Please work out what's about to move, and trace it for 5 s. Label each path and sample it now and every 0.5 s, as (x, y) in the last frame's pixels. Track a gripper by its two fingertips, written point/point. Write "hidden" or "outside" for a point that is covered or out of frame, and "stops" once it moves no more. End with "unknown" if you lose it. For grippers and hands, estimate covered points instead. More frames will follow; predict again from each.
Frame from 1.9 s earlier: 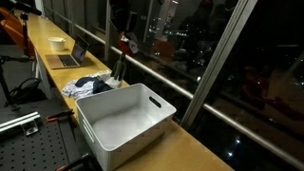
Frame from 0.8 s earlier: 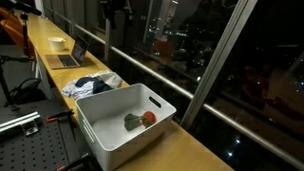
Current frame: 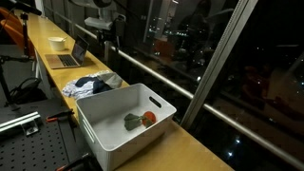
off-white towel: (110, 79) (110, 79) (111, 80) (111, 82) (110, 81) (109, 73) (114, 57) (127, 39) (145, 18) (147, 28) (147, 46)
navy garment: (95, 85) (95, 85) (95, 85) (95, 85) (96, 84) (98, 81) (102, 74) (111, 64) (122, 52) (123, 58) (122, 70)
gripper: (117, 53)/(105, 50) (108, 70)/(97, 65) (109, 80)/(98, 76) (107, 86)/(99, 83) (105, 83)/(102, 82) (104, 71)/(102, 70) (110, 51)/(108, 51) (124, 29)/(122, 29) outside outside (149, 22)/(141, 22)

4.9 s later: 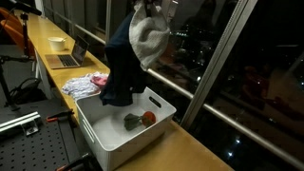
off-white towel: (149, 35) (143, 77) (137, 119) stops
navy garment: (123, 63) (119, 90) (114, 117) stops
blue and white patterned garment: (82, 87) (82, 87) (82, 87) (82, 87) (82, 87) (82, 87) (82, 87) (82, 88) (88, 81) (94, 74) (100, 66)
pink garment: (104, 82) (104, 82) (104, 82) (104, 82) (104, 82) (104, 82) (104, 83) (106, 84) (108, 79) (110, 73) (114, 66)
gripper: (149, 19)/(144, 19) (143, 20)/(128, 20) (118, 33)/(104, 31) (104, 55)/(92, 52) (96, 70)/(83, 66) (99, 76)/(86, 74) (103, 84)/(90, 83) (104, 94)/(92, 91) (101, 92)/(96, 91) (100, 74)/(98, 74) (107, 48)/(105, 48)

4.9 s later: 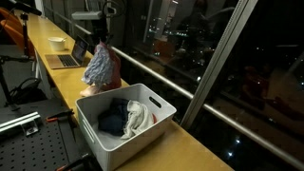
blue and white patterned garment: (99, 68) (111, 51) (118, 58) (123, 77) (111, 116) (109, 122) stops
pink garment: (112, 68) (130, 53) (141, 59) (148, 77) (139, 108) (138, 112) stops
gripper: (105, 52)/(104, 52) (120, 27)/(118, 27) (141, 18)/(139, 18) (144, 37)/(139, 36) (147, 43)/(131, 40) (129, 44)/(111, 41) (116, 55)/(101, 52) (112, 73)/(99, 69) (107, 87)/(95, 82) (104, 97)/(93, 92) (99, 94)/(94, 92)

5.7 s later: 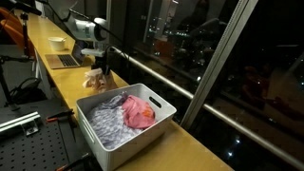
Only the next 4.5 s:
peach cloth: (100, 81) (113, 66) (123, 58) (125, 79) (127, 99) (129, 118) stops
gripper: (102, 79)/(102, 79) (115, 63)/(115, 63) (127, 53)/(127, 53) (137, 58)/(132, 58) (141, 56)/(126, 55) (142, 55)/(123, 53) stops

